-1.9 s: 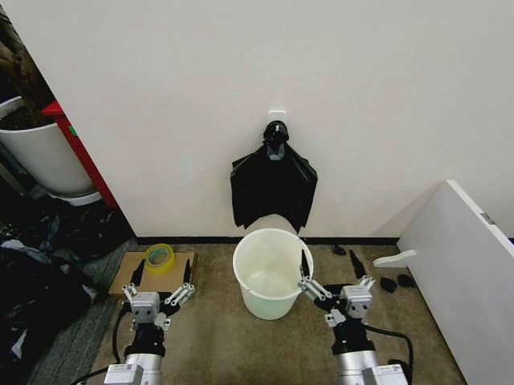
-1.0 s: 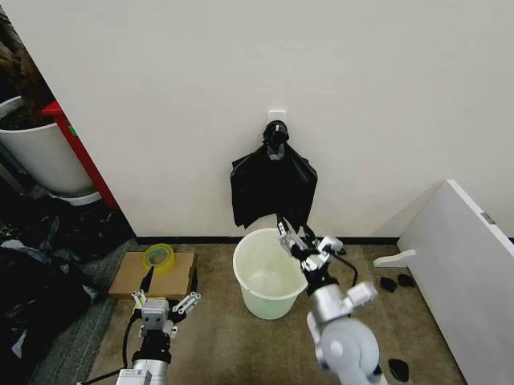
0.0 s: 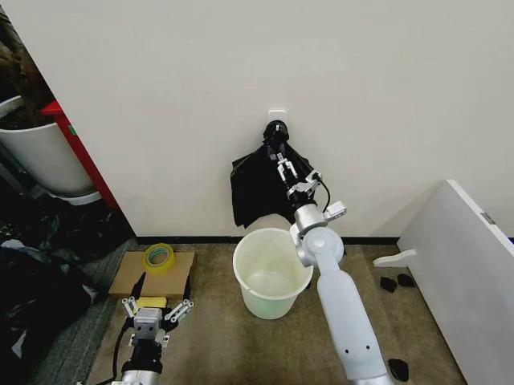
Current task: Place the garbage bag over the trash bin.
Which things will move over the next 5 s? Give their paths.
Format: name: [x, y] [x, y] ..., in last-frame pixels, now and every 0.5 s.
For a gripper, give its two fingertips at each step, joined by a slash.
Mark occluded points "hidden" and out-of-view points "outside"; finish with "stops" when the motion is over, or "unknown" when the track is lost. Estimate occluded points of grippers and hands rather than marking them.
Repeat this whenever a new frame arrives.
black garbage bag: [274, 181] [275, 180] [274, 181] [274, 186] [274, 190] [273, 195] [275, 203] [274, 208] [269, 207] [273, 204] [275, 197]
robot's left gripper: [146, 276]/[187, 278] [145, 276]/[186, 278] [146, 276]/[187, 277] [148, 275]/[189, 277] [152, 272]/[193, 274] [153, 269]/[193, 271] [153, 267]/[193, 268] [153, 266]/[192, 267] [152, 266]/[192, 267] [158, 249]/[198, 254] [161, 245]/[199, 250]
robot's right gripper: [283, 164]/[277, 149] [283, 153]/[278, 143] [282, 150]/[281, 149] [276, 158]/[276, 158] [270, 186]/[270, 186] [272, 231]/[272, 231] [270, 262]/[270, 262] [266, 287]/[266, 287] [263, 299]/[263, 299] [277, 259]/[277, 259] [298, 257]/[284, 264]

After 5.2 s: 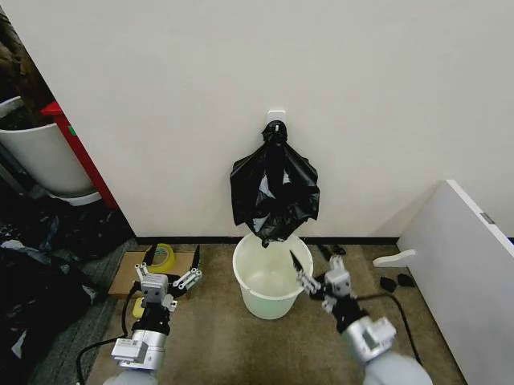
robot's left gripper: [158, 244]/[197, 248] [155, 247]/[194, 251] [154, 249]/[194, 252] [154, 250]/[194, 253] [165, 240]/[204, 246] [205, 213]/[238, 232] [228, 207]/[256, 226] [257, 206]/[277, 222] [266, 208]/[282, 220] [268, 207]/[271, 208] [264, 201]/[264, 201]
robot's right gripper: [314, 243]/[293, 252] [293, 216]/[264, 232] [284, 208]/[267, 219] [285, 211]/[283, 212] [295, 201]/[295, 201] [290, 202]/[290, 202] [292, 202]/[292, 202] [299, 199]/[299, 199] [301, 200]/[301, 200] [304, 199]/[304, 199] [308, 200]/[308, 200]

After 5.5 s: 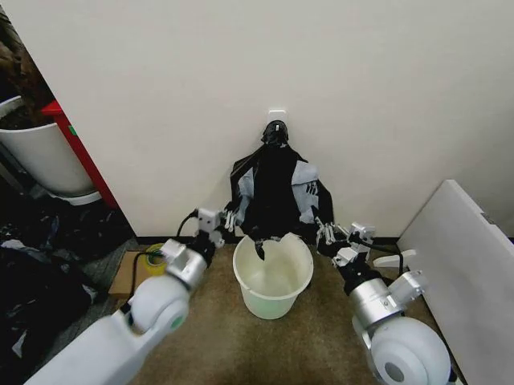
black garbage bag: [278, 197] [275, 203] [274, 214] [276, 234] [277, 254] [273, 261] [268, 269] [263, 275] stops
robot's left gripper: [239, 199]/[239, 199] [242, 203]/[243, 203] [249, 229]/[249, 229] [246, 237]/[246, 237] [238, 250]/[238, 250] [215, 272]/[215, 272] [209, 283]/[209, 283] [210, 280]/[210, 280] [212, 278]/[212, 278] [196, 277]/[214, 278] [181, 290]/[212, 290]
robot's right gripper: [314, 208]/[314, 208] [311, 219]/[311, 219] [321, 237]/[321, 237] [316, 246]/[316, 246] [328, 268]/[328, 268] [324, 287]/[324, 287] [320, 297]/[320, 297] [317, 294]/[317, 294] [314, 292]/[313, 292] [334, 303]/[316, 301] [356, 307]/[324, 303]

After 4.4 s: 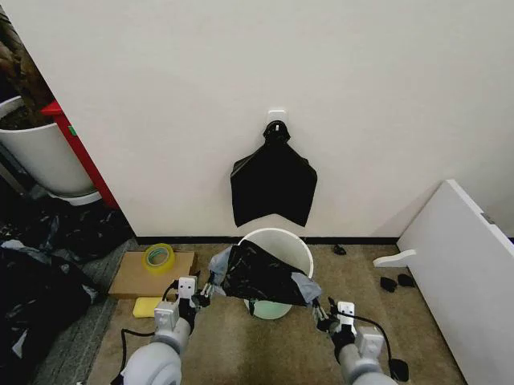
black garbage bag: [262, 275] [266, 278] [258, 275] [255, 273] [253, 271] [255, 271] [256, 271] [257, 271] [256, 271] [254, 270] [251, 269]
robot's left gripper: [199, 275]/[213, 275] [185, 291]/[216, 292] [174, 276]/[203, 271] [189, 255]/[204, 239] [193, 268]/[212, 255] [190, 266]/[212, 257] [197, 259]/[222, 256] [198, 261]/[224, 259] [201, 262]/[227, 261] stops
robot's right gripper: [329, 300]/[314, 298] [354, 308]/[323, 304] [355, 304]/[323, 300] [351, 301]/[319, 297] [348, 293]/[316, 290] [317, 270]/[288, 273] [266, 265]/[243, 264] [253, 255]/[231, 252] [237, 251]/[228, 250] [235, 245]/[235, 245] [248, 246]/[241, 246]

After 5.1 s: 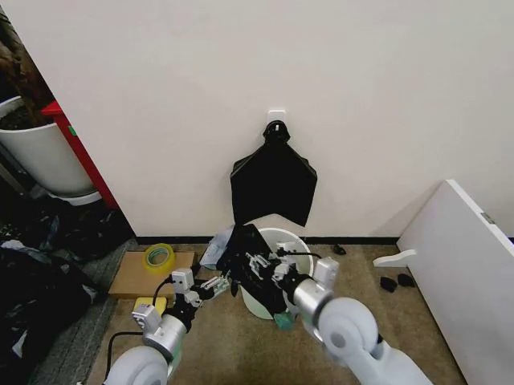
black garbage bag: [251, 269] [251, 269] [251, 269] [251, 269] [252, 270] [256, 278] [254, 258] [251, 252] [246, 255] [245, 265] [247, 266]
white plastic trash bin: [272, 273] [272, 273] [272, 273] [272, 273] [273, 273] [278, 276] [282, 267] [280, 266] [274, 271] [274, 280] [276, 281]
robot's left gripper: [203, 262]/[230, 263] [195, 264]/[224, 264] [187, 286]/[219, 284] [189, 289]/[220, 287] [190, 288]/[221, 286] [190, 288]/[221, 286] [189, 287]/[219, 285] stops
robot's right gripper: [253, 247]/[243, 248] [303, 230]/[277, 237] [327, 237]/[304, 245] [309, 246]/[292, 251] [301, 248]/[295, 249] [302, 249]/[301, 250] [314, 246]/[313, 246] [319, 257]/[318, 256] [307, 266]/[306, 266] [309, 273]/[303, 269] [330, 275]/[310, 264]

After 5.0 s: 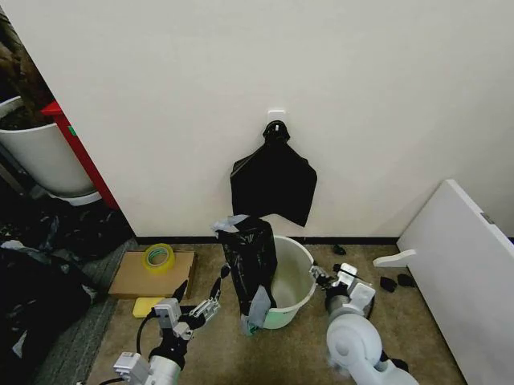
white plastic trash bin: [276, 281] [276, 281] [276, 281] [276, 281] [276, 281] [276, 281] [276, 281] [273, 278] [266, 272] [259, 265] [255, 272]
robot's left gripper: [188, 283]/[218, 281] [188, 282]/[219, 280] [189, 283]/[219, 281] [198, 268]/[228, 268] [234, 272]/[261, 269] [232, 273]/[258, 268] [234, 277]/[259, 272] [239, 274]/[250, 272] [242, 277]/[243, 277] [226, 265]/[227, 265] [216, 275]/[217, 274]
robot's right gripper: [330, 275]/[310, 264] [314, 246]/[282, 247] [277, 252]/[257, 254] [270, 259]/[265, 259] [270, 260]/[270, 260] [272, 261]/[272, 261] [273, 262]/[273, 262] [274, 261]/[274, 261] [273, 261]/[273, 261] [283, 261]/[283, 261] [295, 261]/[295, 261]

